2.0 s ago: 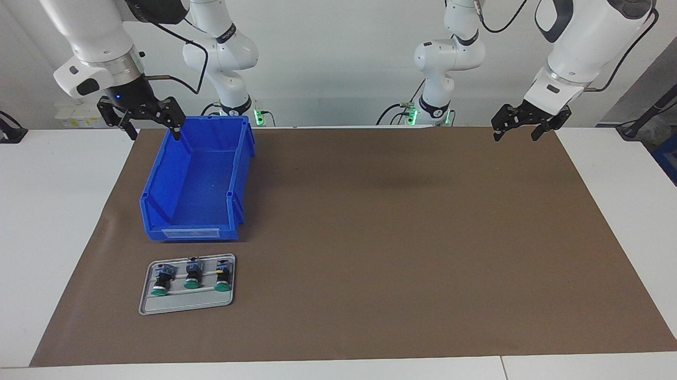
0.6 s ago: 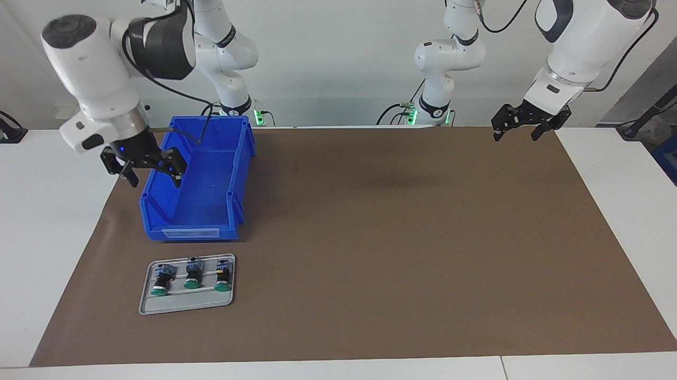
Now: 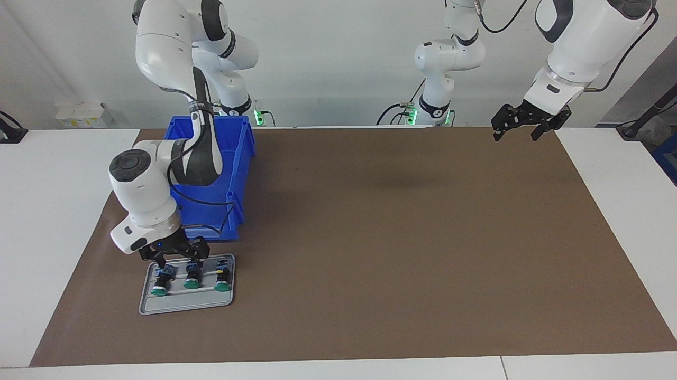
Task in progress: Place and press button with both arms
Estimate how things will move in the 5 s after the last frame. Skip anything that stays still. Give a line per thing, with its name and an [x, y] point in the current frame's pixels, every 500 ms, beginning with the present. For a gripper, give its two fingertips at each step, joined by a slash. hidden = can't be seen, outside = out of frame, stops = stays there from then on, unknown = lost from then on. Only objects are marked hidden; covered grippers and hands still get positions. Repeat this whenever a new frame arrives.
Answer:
green push button: [194, 274] [194, 274] [194, 274] [192, 275] [191, 270] [248, 253] [349, 220] [374, 219] [384, 219] [387, 220] [389, 221]
robot's right gripper: [164, 265]/[199, 264] [174, 272]/[207, 271] [179, 275]/[207, 274] [185, 276]/[197, 276] [180, 268]/[189, 273] [271, 243]/[276, 252] [351, 218]/[355, 226] [379, 217]/[382, 224] [380, 219]/[382, 227] [384, 217]/[387, 224] [386, 218]/[389, 226]

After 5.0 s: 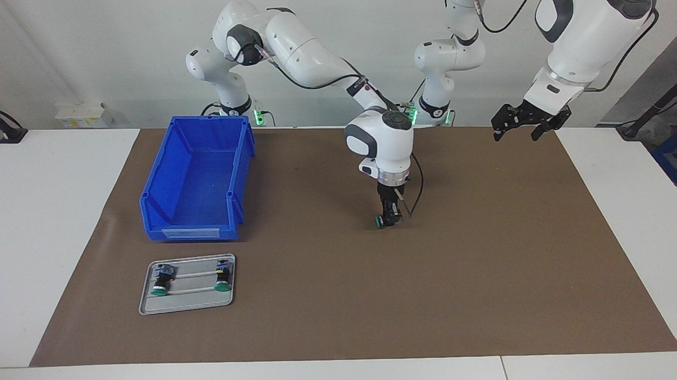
robot's left gripper: [499, 137]/[534, 136] [499, 137]/[534, 136] [499, 137]/[534, 136] [470, 161]/[506, 164] [421, 180]/[452, 196] [387, 184]/[408, 204] [374, 188]/[387, 208] [376, 204]/[388, 225] [382, 207]/[394, 227] [380, 213]/[392, 233] [379, 218]/[388, 232]
robot's right gripper: [386, 218]/[389, 226] [375, 213]/[386, 233] [306, 211]/[322, 231] [208, 218]/[237, 233] [149, 183]/[186, 190] [133, 134]/[172, 140] [137, 134]/[178, 137] stops

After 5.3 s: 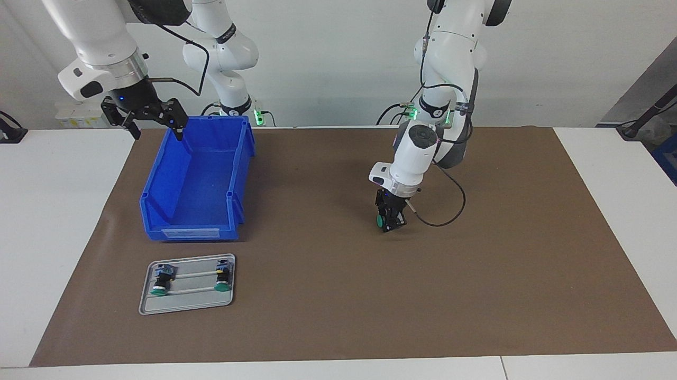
green push button: [389, 221] [393, 221] [395, 222] [403, 226] [414, 228] [414, 224] [405, 218] [389, 205] [385, 199] stops
robot's left gripper: [381, 221]/[386, 230] [386, 227]/[387, 229] [388, 229]/[389, 231] [395, 232]/[397, 234] [406, 233]/[408, 235] [403, 229]/[405, 232] [390, 220]/[391, 222] [377, 208]/[378, 211] [373, 202]/[374, 204] [373, 201]/[374, 204] [372, 196]/[376, 206]

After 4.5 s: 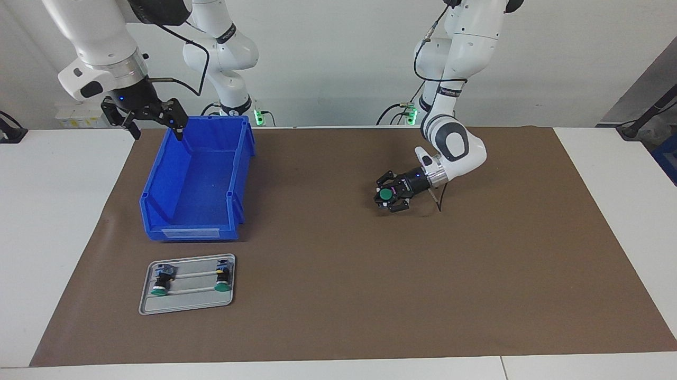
robot's left gripper: [373, 201]/[374, 204] [372, 195]/[376, 206] [372, 192]/[379, 209] [373, 189]/[384, 210] [373, 188]/[383, 210] [383, 192]/[396, 213] [398, 193]/[413, 215] [416, 189]/[433, 214] [429, 184]/[452, 201] [403, 175]/[433, 181] [389, 176]/[398, 176]

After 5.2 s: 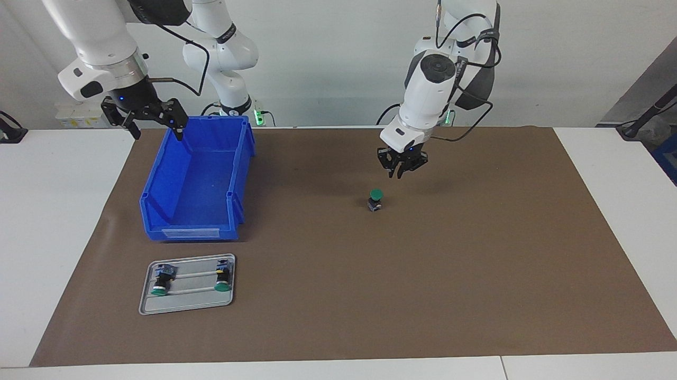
robot's left gripper: [383, 182]/[387, 182] [385, 187]/[385, 187] [378, 194]/[378, 194] [377, 194]/[377, 194] [377, 194]/[377, 194] [377, 195]/[377, 195] [396, 198]/[398, 198] [478, 193]/[485, 193] [501, 169]/[514, 168] [494, 171]/[530, 168] [487, 175]/[523, 175]
robot's right gripper: [139, 136]/[179, 138] [139, 136]/[179, 138] [139, 136]/[179, 138] [139, 136]/[179, 138] [139, 136]/[179, 138] [139, 136]/[179, 138] [139, 136]/[179, 138] [139, 136]/[179, 138] [168, 139]/[208, 139] [295, 162]/[328, 156] [360, 183]/[387, 173]

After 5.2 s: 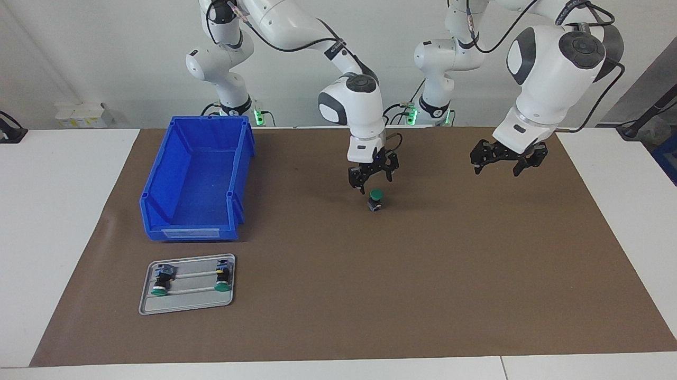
green push button: [376, 201] [376, 201] [375, 201] [339, 210] [288, 217] [224, 211] [188, 202] [196, 203] [204, 204] stops
robot's left gripper: [480, 171]/[516, 172] [498, 171]/[533, 170] [502, 171]/[537, 170] [502, 171]/[537, 170] [502, 171]/[537, 169] [502, 171]/[537, 169] [503, 169]/[539, 167] [504, 161]/[540, 160] [506, 150]/[542, 148] stops
robot's right gripper: [363, 192]/[388, 181] [364, 207]/[386, 195] [368, 207]/[379, 200] [355, 212]/[365, 208] [262, 223]/[275, 221] [167, 208]/[180, 205] [189, 205]/[201, 203] [197, 204]/[208, 202] [186, 204]/[213, 199] [153, 200]/[187, 197] [102, 166]/[142, 166]

